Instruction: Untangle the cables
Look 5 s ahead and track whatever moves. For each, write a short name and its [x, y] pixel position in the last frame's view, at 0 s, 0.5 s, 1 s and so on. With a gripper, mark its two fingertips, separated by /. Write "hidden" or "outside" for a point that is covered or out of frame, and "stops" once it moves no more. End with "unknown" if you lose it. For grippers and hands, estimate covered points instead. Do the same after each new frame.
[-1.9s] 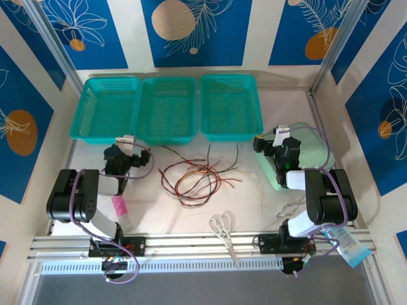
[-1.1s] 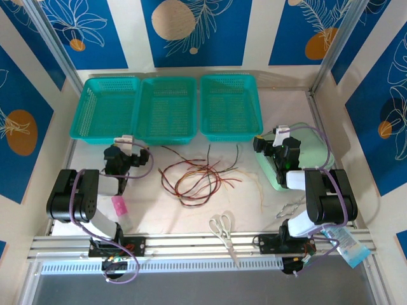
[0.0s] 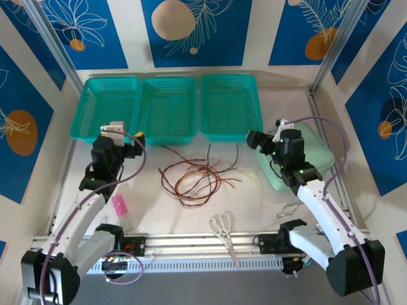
red cable: [180, 169] [180, 169] [180, 169] [184, 166] [196, 149] [206, 126] [206, 126] [206, 129] [215, 134] [218, 136] [219, 137]
black cable: [182, 170] [182, 170] [182, 170] [186, 166] [201, 146] [211, 122] [211, 122] [211, 124] [218, 129] [220, 131] [221, 132]
robot's left gripper: [114, 133]/[139, 134] [178, 165]/[193, 174] [197, 178]/[205, 183] [201, 181]/[202, 181] [207, 158]/[207, 158] [215, 116]/[215, 116] [212, 122]/[212, 122] [211, 123]/[211, 123] [206, 122]/[218, 129] [203, 111]/[214, 116] [216, 113]/[222, 115]
robot's right gripper: [253, 133]/[275, 137] [241, 160]/[260, 168] [247, 162]/[265, 172] [247, 164]/[265, 174] [247, 162]/[264, 173] [249, 130]/[263, 138] [243, 104]/[251, 108] [230, 97]/[233, 100] [230, 98]/[230, 98] [228, 101]/[228, 101] [225, 102]/[225, 102]

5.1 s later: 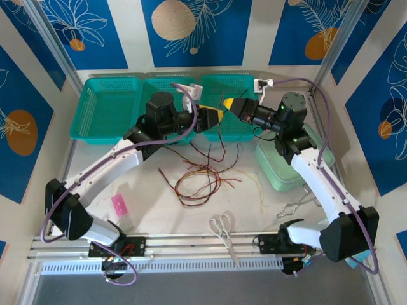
red cable: [219, 136] [218, 135] [218, 135] [221, 135] [206, 108] [180, 86] [143, 86] [124, 95] [107, 108] [92, 114] [89, 94]
black cable: [221, 132] [219, 133] [219, 132] [223, 132] [225, 111] [237, 89] [251, 80] [258, 76] [283, 89] [302, 84] [274, 50]
robot's left gripper: [217, 111]/[222, 113] [220, 106]/[223, 107] [221, 107]/[223, 108] [217, 109]/[217, 109] [172, 82]/[172, 82] [106, 66]/[107, 66] [82, 79]/[83, 79] [62, 95]/[63, 95] [59, 103]/[60, 103] [67, 102]/[68, 102] [56, 67]/[56, 67]
robot's right gripper: [225, 102]/[225, 102] [224, 103]/[224, 103] [225, 101]/[225, 101] [231, 100]/[231, 100] [264, 91]/[264, 91] [306, 75]/[306, 75] [332, 61]/[332, 61] [355, 50]/[355, 50] [371, 41]/[371, 41] [358, 35]/[358, 36] [299, 1]/[300, 1]

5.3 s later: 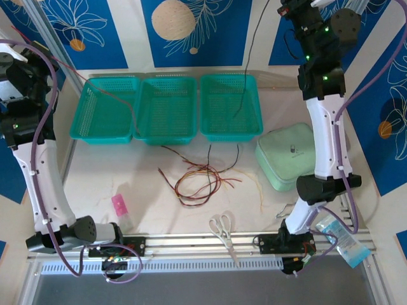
red cable: [88, 83] [79, 85] [81, 87] [81, 83] [81, 76] [74, 66] [71, 64] [85, 81] [99, 98] [105, 106] [108, 112]
black cable: [258, 30] [241, 69] [236, 109] [236, 116] stops
robot's left gripper: [38, 45]/[38, 45] [34, 39]/[35, 39] [39, 46]/[39, 46] [42, 52]/[42, 52] [47, 53]/[47, 53] [25, 11]/[26, 11] outside [81, 27]/[81, 27] [100, 68]/[100, 68] [108, 109]/[108, 109] [111, 119]/[123, 112]
robot's right gripper: outside [266, 6]/[267, 6] [237, 84]/[237, 84] [222, 114]/[222, 114] [219, 109]/[233, 113] [229, 78]/[248, 86] [228, 81]/[247, 89] [228, 82]/[246, 89] [228, 92]/[247, 99] [232, 102]/[251, 109] [231, 103]/[251, 110]

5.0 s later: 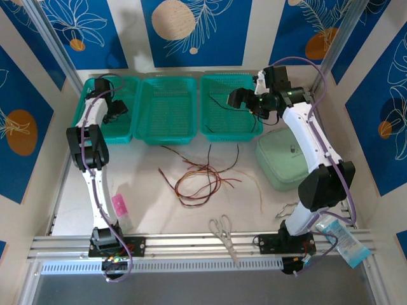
red cable: [195, 186] [195, 186] [195, 186] [195, 186] [195, 186] [195, 186] [195, 186] [195, 186] [204, 167] [212, 147] [214, 127]
black cable: [193, 184] [193, 184] [193, 184] [193, 184] [193, 184] [193, 184] [193, 184] [193, 184] [201, 174] [208, 164] [211, 153]
robot's left gripper: [111, 119]/[123, 112] [98, 101]/[117, 93] [129, 128]/[149, 124] [150, 158]/[168, 157] [157, 172]/[173, 169] [158, 172]/[172, 170] [158, 172]/[172, 170] [159, 172]/[172, 170] [161, 165]/[174, 163] [166, 155]/[179, 153] [175, 133]/[188, 133]
robot's right gripper: [231, 103]/[250, 110] [236, 119]/[257, 127] [231, 167]/[250, 171] [229, 177]/[239, 179] [219, 171]/[225, 171] [214, 172]/[218, 171] [216, 172]/[218, 171] [217, 172]/[217, 172] [221, 155]/[221, 155] [223, 124]/[223, 124] [224, 104]/[224, 104]

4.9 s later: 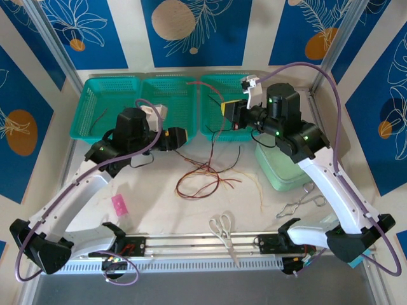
red cable: [214, 127] [213, 125] [210, 127] [208, 128] [211, 129] [218, 130] [216, 129] [195, 118] [156, 123] [118, 127] [107, 124]
black cable: [211, 153] [211, 152] [211, 154] [211, 156] [215, 156] [221, 156] [222, 148] [233, 128] [264, 121] [294, 114] [281, 104]
robot's left gripper: [173, 135]/[187, 135] [191, 129]/[201, 131] [214, 126]/[221, 131] [218, 126]/[218, 126] [223, 127]/[224, 127] [233, 130]/[233, 130] [231, 130]/[231, 130] [202, 119]/[202, 119] [157, 109]/[158, 109] [114, 116]/[115, 116] [111, 116]/[111, 116]
robot's right gripper: [224, 105]/[224, 105] [221, 104]/[221, 104] [217, 105]/[217, 105] [232, 101]/[245, 105] [232, 125]/[241, 138] [215, 129]/[221, 144] [216, 136]/[216, 136] [255, 116]/[255, 116] [283, 103]/[283, 103] [312, 99]/[312, 99] [311, 78]/[311, 78]

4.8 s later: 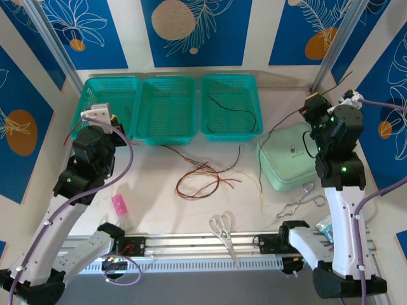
red cable: [105, 125] [111, 123] [118, 123] [119, 121] [120, 120] [122, 118] [119, 93] [111, 77] [105, 83] [107, 98] [112, 111]
black cable: [287, 118] [271, 83] [240, 69] [233, 89] [227, 109] [230, 113] stops
robot's left gripper: [110, 116]/[110, 116] [116, 116]/[116, 116] [122, 115]/[123, 115] [124, 113]/[124, 113] [125, 111]/[125, 111] [127, 108]/[127, 108] [120, 81]/[120, 81] [103, 61]/[103, 61] [103, 71]/[104, 71] [110, 97]/[110, 97] [121, 107]/[122, 107]
robot's right gripper: [315, 96]/[315, 96] [300, 54]/[300, 54] [259, 36]/[259, 36] [236, 81]/[236, 81] [231, 115]/[231, 115] [226, 104]/[241, 109] [226, 93]/[244, 100] [225, 92]/[243, 99] [224, 94]/[242, 100] [219, 99]/[237, 105] [215, 100]/[233, 105]

